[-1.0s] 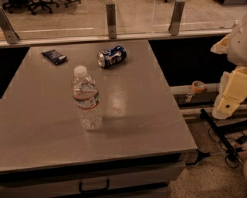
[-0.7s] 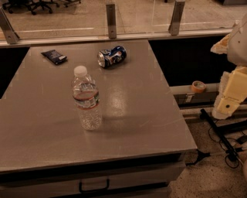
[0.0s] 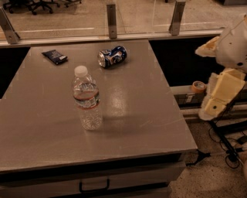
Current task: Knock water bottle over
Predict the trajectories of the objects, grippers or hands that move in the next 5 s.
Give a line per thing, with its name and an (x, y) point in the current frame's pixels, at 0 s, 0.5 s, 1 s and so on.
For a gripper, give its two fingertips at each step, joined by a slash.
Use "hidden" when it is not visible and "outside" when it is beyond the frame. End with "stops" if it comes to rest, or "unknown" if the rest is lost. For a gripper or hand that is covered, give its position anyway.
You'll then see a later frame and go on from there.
clear plastic water bottle: (87, 99) (87, 99) (87, 99) (87, 99) (87, 99) (87, 99) (87, 99) (80, 94) (74, 89) (66, 92) (63, 100)
robot gripper with yellow fingers: (204, 116)/(196, 52) (162, 129)/(156, 66) (135, 132)/(131, 69) (125, 137)/(122, 75) (115, 141)/(114, 82) (95, 136)/(98, 82) (75, 130)/(80, 83) (69, 120)/(74, 86) (62, 111)/(67, 89) (63, 115)/(66, 95) (71, 122)/(71, 101)

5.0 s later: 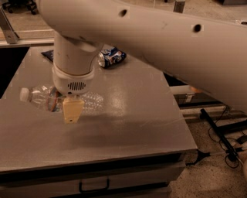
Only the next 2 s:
clear plastic water bottle: (63, 100) (73, 108) (77, 112) (82, 111) (84, 108)
robot gripper with yellow fingers: (71, 122)/(71, 101) (81, 128)/(80, 107) (86, 132)/(84, 111) (91, 138)/(85, 99) (93, 134)/(86, 89)

